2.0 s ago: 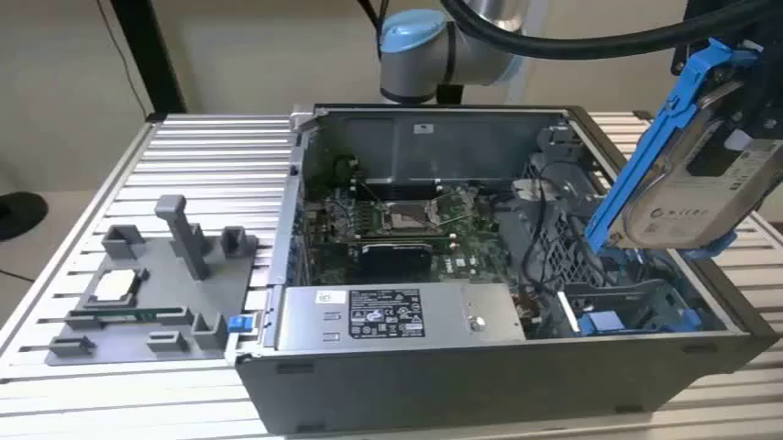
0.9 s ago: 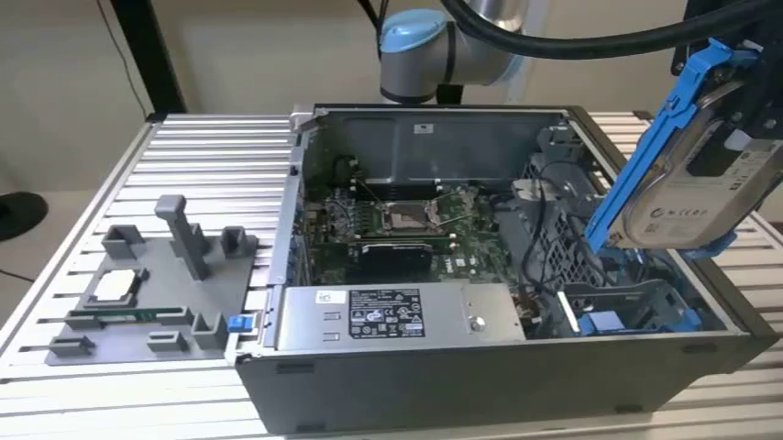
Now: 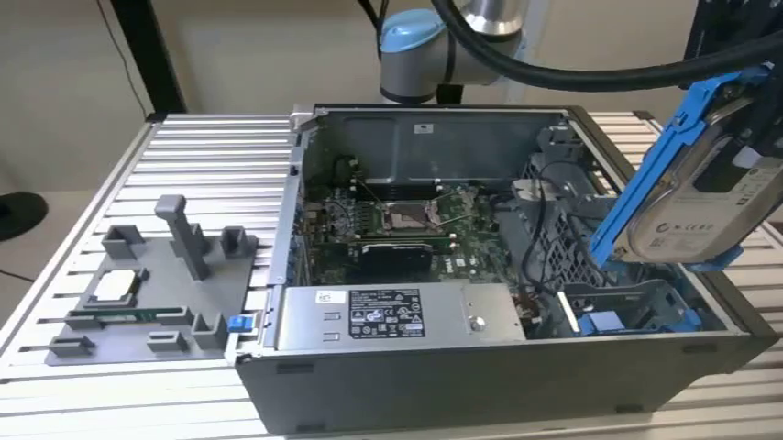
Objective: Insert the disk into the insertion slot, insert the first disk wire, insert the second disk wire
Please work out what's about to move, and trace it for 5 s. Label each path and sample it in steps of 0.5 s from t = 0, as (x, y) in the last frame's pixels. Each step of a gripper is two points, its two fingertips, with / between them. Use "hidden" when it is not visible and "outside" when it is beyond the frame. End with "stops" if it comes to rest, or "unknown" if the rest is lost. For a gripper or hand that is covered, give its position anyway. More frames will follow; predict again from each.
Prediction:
hard disk in blue caddy: (699, 181) (695, 185) (691, 188) (690, 190) (690, 191) (689, 192) (688, 194) (685, 199) (680, 206) (675, 214) (670, 222)
gripper: (696, 175)/(696, 175) (691, 186)/(691, 186) (690, 189)/(690, 189) (690, 189)/(690, 189) (689, 190)/(689, 190) (686, 190)/(686, 190) (684, 192)/(684, 192) (686, 200)/(686, 200) (683, 205)/(683, 205) (676, 213)/(676, 213) (670, 221)/(670, 221)

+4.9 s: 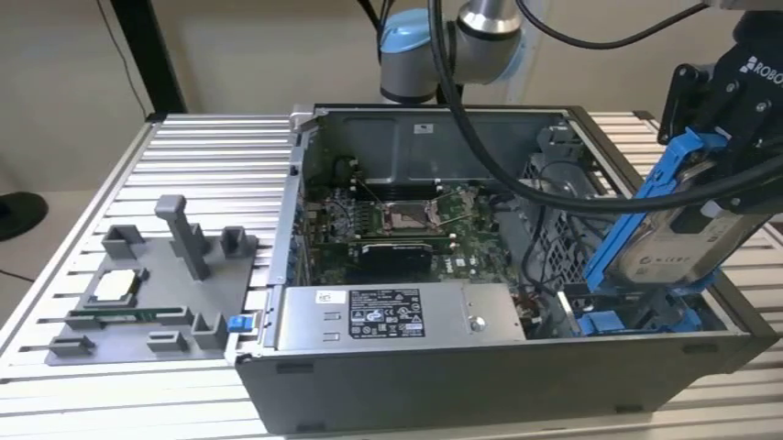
hard disk in blue caddy: (672, 220) (665, 228) (659, 237) (652, 244) (648, 251) (642, 257) (637, 262) (633, 264) (629, 267) (631, 262) (637, 253)
gripper: (672, 220)/(672, 220) (665, 228)/(665, 228) (659, 236)/(659, 236) (652, 243)/(652, 243) (646, 250)/(646, 250) (640, 256)/(640, 256) (633, 263)/(633, 263) (626, 270)/(626, 270) (623, 271)/(623, 271) (625, 264)/(625, 264) (631, 253)/(631, 253)

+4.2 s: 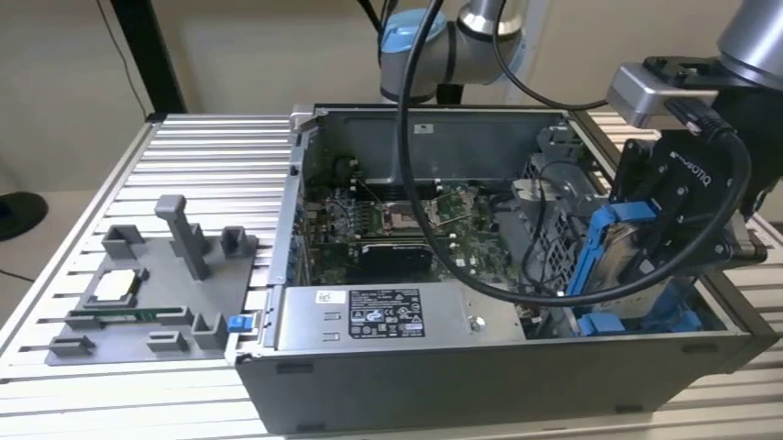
hard disk in blue caddy: (628, 268) (633, 258) (639, 249) (645, 240) (649, 235) (651, 235) (651, 236) (649, 240) (647, 244) (645, 248) (644, 252)
gripper: (623, 269)/(623, 269) (627, 260)/(627, 260) (636, 246)/(636, 246) (646, 232)/(646, 232) (651, 231)/(651, 231) (654, 231)/(654, 231) (649, 232)/(649, 232) (648, 235)/(648, 235) (645, 239)/(645, 239) (642, 243)/(642, 243) (642, 249)/(642, 249)

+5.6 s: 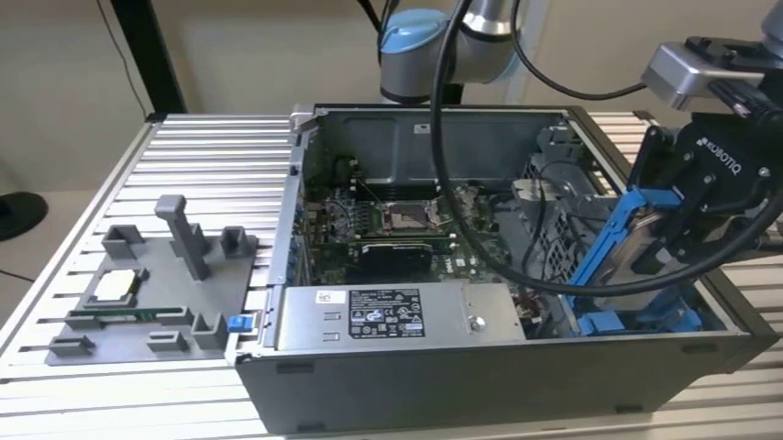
hard disk in blue caddy: (640, 260) (636, 266) (633, 272) (624, 286) (607, 315) stops
gripper: (636, 257)/(636, 257) (632, 263)/(632, 263) (626, 270)/(626, 270) (613, 227)/(658, 302) (618, 218)/(664, 294) (627, 204)/(676, 280) (630, 197)/(681, 274) (629, 197)/(680, 272) (624, 191)/(673, 264) (620, 185)/(667, 255) (615, 178)/(660, 246)

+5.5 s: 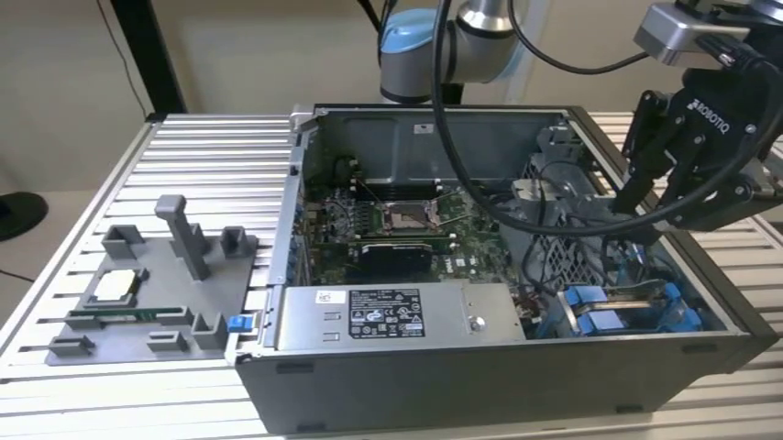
gripper: (617, 181)/(662, 249) (618, 189)/(663, 259) (618, 192)/(663, 262) (616, 192)/(659, 262) (614, 192)/(658, 263) (613, 192)/(657, 263) (612, 191)/(656, 263) (622, 232)/(622, 232) stops

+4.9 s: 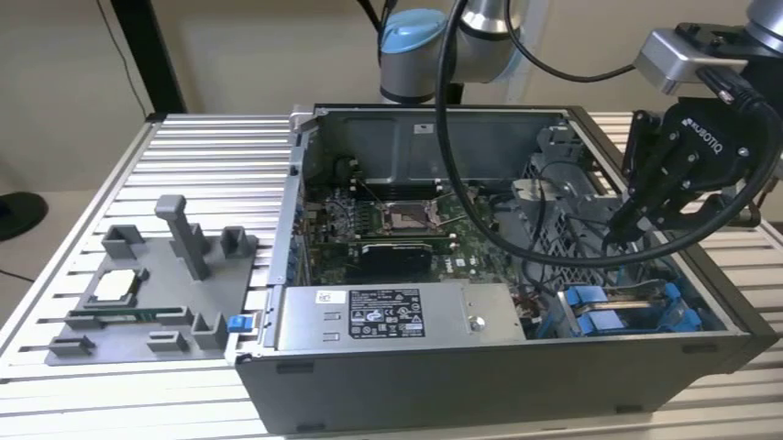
gripper: (622, 231)/(622, 231) (622, 231)/(622, 231) (623, 232)/(623, 232) (634, 236)/(634, 236) (638, 245)/(638, 245) (639, 258)/(639, 258) (642, 268)/(642, 268) (645, 272)/(645, 272) (645, 272)/(645, 272) (651, 281)/(651, 281) (652, 280)/(652, 280)

